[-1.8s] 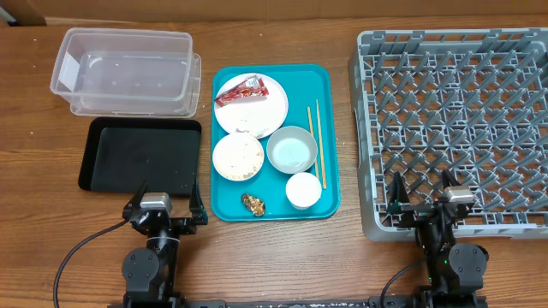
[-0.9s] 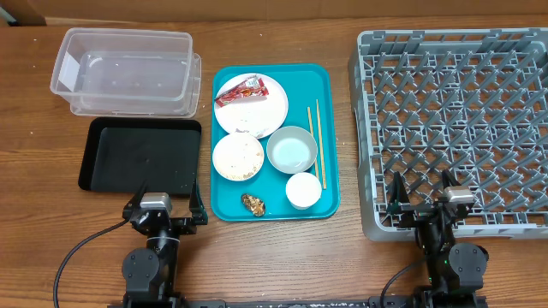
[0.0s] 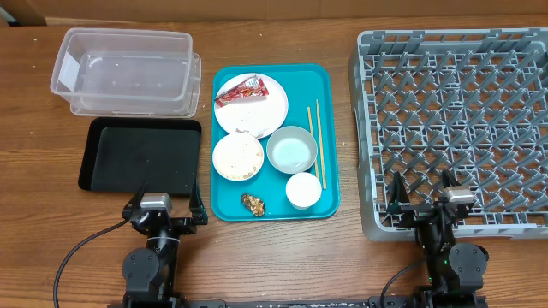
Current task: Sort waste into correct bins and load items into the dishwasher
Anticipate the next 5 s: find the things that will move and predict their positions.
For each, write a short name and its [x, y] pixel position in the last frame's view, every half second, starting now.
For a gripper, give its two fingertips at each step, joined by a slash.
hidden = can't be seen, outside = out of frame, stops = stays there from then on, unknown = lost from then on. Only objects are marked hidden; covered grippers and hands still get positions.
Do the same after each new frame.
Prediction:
robot's left gripper: [150, 182]/[195, 180] [150, 182]/[195, 180] [150, 182]/[194, 180] [141, 171]/[188, 168] [162, 139]/[206, 137] [154, 179]/[200, 171] [161, 108]/[207, 106] [216, 76]/[253, 94] [224, 84]/[257, 101] [228, 90]/[257, 105] [238, 96]/[245, 100]
robot's right gripper: [398, 173]/[443, 171] [398, 173]/[443, 171] [398, 172]/[442, 171] [407, 164]/[453, 165] [408, 148]/[456, 153] [402, 153]/[448, 160] [400, 154]/[445, 160] [399, 155]/[445, 161] [399, 157]/[445, 163] stops

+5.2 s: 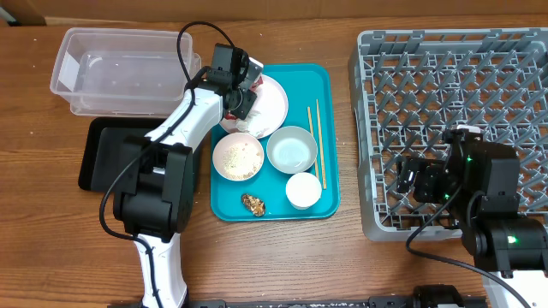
red snack wrapper: [244, 97] [236, 88] [186, 79] [152, 85] [154, 82] [153, 80] [156, 81] [158, 82] [158, 82] [160, 79] [162, 72]
crumpled white napkin: [249, 124] [249, 124] [249, 124] [249, 124] [249, 124] [241, 111] [221, 80] [200, 48] [153, 48] [144, 70] [146, 94]
robot's left gripper: [241, 98]/[241, 98] [235, 84]/[235, 84] [170, 54]/[170, 54] [139, 65]/[169, 62] [207, 86]/[245, 89] [234, 120]/[264, 125] [245, 110]/[246, 110] [180, 51]/[180, 51] [130, 55]/[131, 55] [130, 60]/[135, 60] [121, 62]/[145, 58]

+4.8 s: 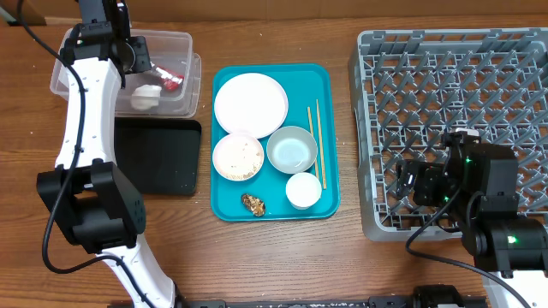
white cup: [303, 190] [303, 190] [303, 190] [303, 190] [303, 190] [303, 190] [303, 190] [302, 192] [301, 195] [301, 181] [316, 144]
robot's left gripper: [127, 61]/[137, 59] [137, 66]/[160, 62] [214, 107]/[235, 109] [216, 139]/[235, 142] [235, 159]/[256, 167] [254, 156]/[286, 173] [273, 172]/[294, 184] [285, 183]/[292, 188] [287, 188]/[288, 189] [288, 174]/[288, 174] [301, 111]/[301, 111]
robot's right gripper: [398, 165]/[444, 171] [398, 165]/[444, 171] [398, 167]/[444, 173] [400, 167]/[446, 174] [403, 168]/[450, 175] [407, 168]/[455, 177] [409, 168]/[456, 178] [409, 169]/[456, 179] [409, 170]/[456, 179] [409, 165]/[457, 175] [361, 135]/[395, 131]

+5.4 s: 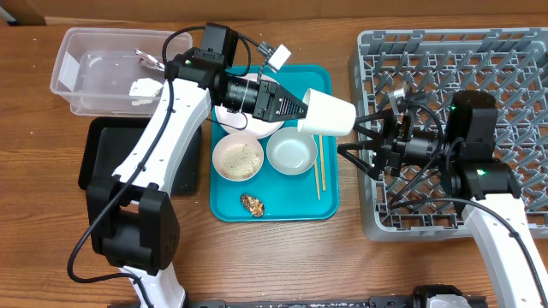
white cup: [327, 114] [332, 117] [336, 119] [339, 121] [341, 124] [342, 125] [346, 126] [370, 129] [459, 152] [532, 171] [535, 176]
robot's left gripper: [310, 111]/[310, 111] [314, 113]/[314, 113] [318, 115]/[318, 115] [322, 118]/[322, 118] [327, 122]/[327, 122] [327, 122]/[327, 122] [313, 123]/[318, 123] [205, 114]/[217, 113] [160, 122]/[172, 121] stops
robot's right gripper: [339, 148]/[351, 125] [342, 150]/[349, 122] [340, 141]/[354, 116] [340, 148]/[348, 116] [338, 147]/[344, 118] [339, 142]/[344, 119] [338, 138]/[347, 123] [364, 135]/[386, 135] [481, 125]/[511, 141] [538, 161]/outside outside

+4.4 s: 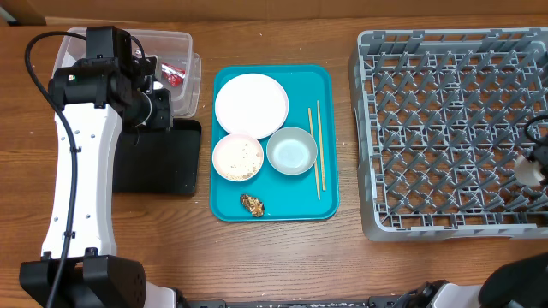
white cup: [531, 169] [534, 175] [537, 179] [535, 178] [535, 177] [536, 176] [536, 176] [536, 176] [536, 176] hidden [536, 176]
pale grey bowl: [292, 150] [292, 150] [292, 150] [292, 150] [292, 150] [292, 150] [292, 150] [295, 152] [307, 136] [402, 83] hidden
robot's right gripper: [532, 158]/outside outside [539, 170]/outside [529, 161]/outside [513, 116]/[539, 147] [355, 113]/[384, 116] [312, 144]/[335, 144] [316, 157]/[324, 157] [328, 153]/[328, 153] [432, 77]/[433, 77] outside

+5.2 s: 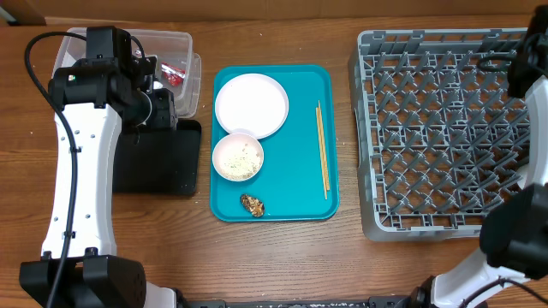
white plate: [251, 105] [251, 105] [251, 105] [251, 105] [251, 105] [251, 105] [251, 105] [251, 105] [257, 105] [272, 103] [286, 101]
robot's right gripper: outside outside outside [546, 124]/[546, 124] [495, 130]/[521, 142] [448, 96]/[490, 118] [302, 89]/[340, 87] [274, 108]/[302, 109] [286, 118]/[302, 120] [306, 119]/[307, 119] [318, 111]/[318, 111]

